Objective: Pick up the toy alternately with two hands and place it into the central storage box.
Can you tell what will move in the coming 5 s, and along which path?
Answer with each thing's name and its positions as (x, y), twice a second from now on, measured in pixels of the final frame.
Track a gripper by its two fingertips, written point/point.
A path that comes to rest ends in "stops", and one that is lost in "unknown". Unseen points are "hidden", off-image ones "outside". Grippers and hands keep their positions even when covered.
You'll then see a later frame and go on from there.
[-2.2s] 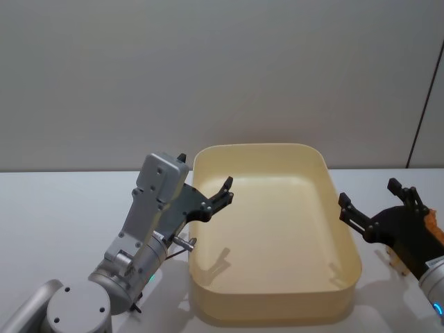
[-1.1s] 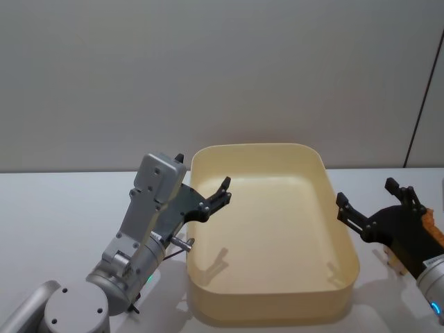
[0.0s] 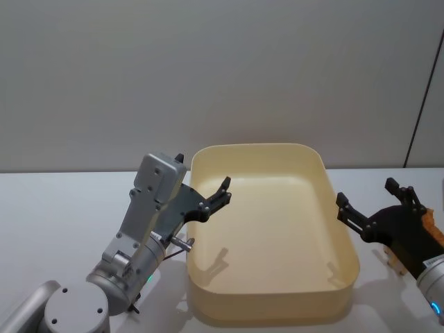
robot's right gripper: (340, 197)/(386, 182) (340, 197)/(386, 182) (340, 197)/(386, 182) (340, 197)/(386, 182) (342, 198)/(388, 183) (353, 219)/(398, 204) (374, 235)/(420, 223) (387, 244)/(434, 233) (388, 248)/(433, 237) (381, 244)/(425, 233) (381, 242)/(419, 232)

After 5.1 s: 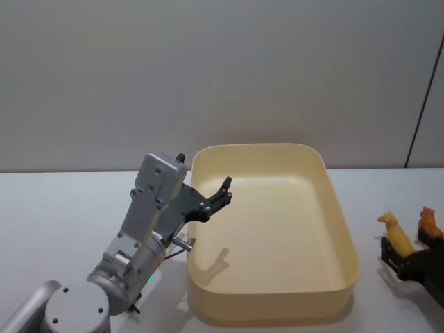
yellow toy cow: (397, 241) (396, 240) (393, 219) (375, 172) (329, 155) (307, 187) (286, 218) (272, 237) stops
robot's right gripper: (382, 241)/(417, 232) (391, 238)/(407, 235) (388, 217)/(403, 213) (371, 173)/(386, 168) (323, 158)/(338, 150) (292, 161)/(324, 142) (301, 169)/(341, 146) (348, 186)/(391, 167) (390, 203)/(437, 185) (415, 223)/outside (432, 231)/outside

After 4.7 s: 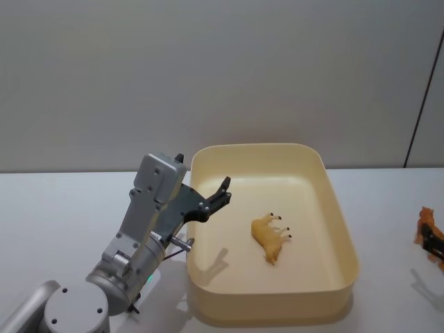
orange toy tiger: (432, 234) (432, 234) (432, 234) (434, 234) (425, 216) (414, 193) (397, 177) (356, 190) (316, 204) (291, 212) (289, 212)
robot's right gripper: (424, 228)/outside (429, 230)/outside (420, 234)/outside (414, 237)/outside (421, 235)/(440, 230) (416, 211)/(430, 207) (390, 167)/(403, 162) (331, 147)/(343, 140) (297, 159)/(308, 152) (281, 171)/(304, 153) (282, 177)/(317, 151)

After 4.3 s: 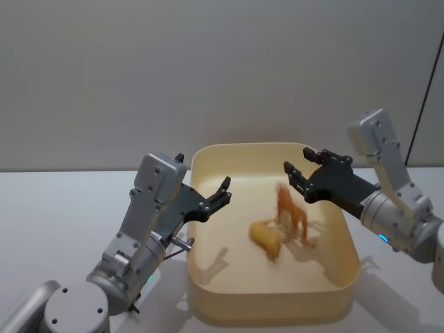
black toy animal: (131, 279) (131, 279) (131, 279) (131, 279) (131, 279) (131, 279) (131, 279) (131, 279) (131, 279) (132, 265) (141, 238)
robot's left gripper: (179, 164)/(222, 186) (179, 164)/(222, 186) (178, 165)/(222, 187) (160, 175)/(205, 195) (119, 212)/(168, 227) (104, 252)/(153, 267) (98, 267)/(145, 283) (96, 275)/(142, 288) (105, 280)/(133, 287) (113, 277)/(127, 281) (121, 235)/(135, 239)
robot's right gripper: (287, 166)/(303, 154) (275, 176)/(307, 152) (302, 182)/(338, 157) (318, 187)/(355, 163) (322, 188)/(360, 165) stops

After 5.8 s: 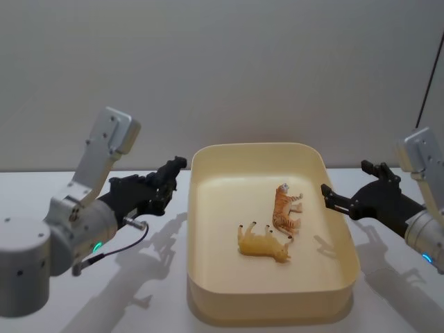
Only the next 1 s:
black toy animal: (164, 179) (186, 178) (207, 176)
robot's left gripper: (151, 185)/(163, 190) (177, 165)/(189, 170) (196, 159)/(208, 164)

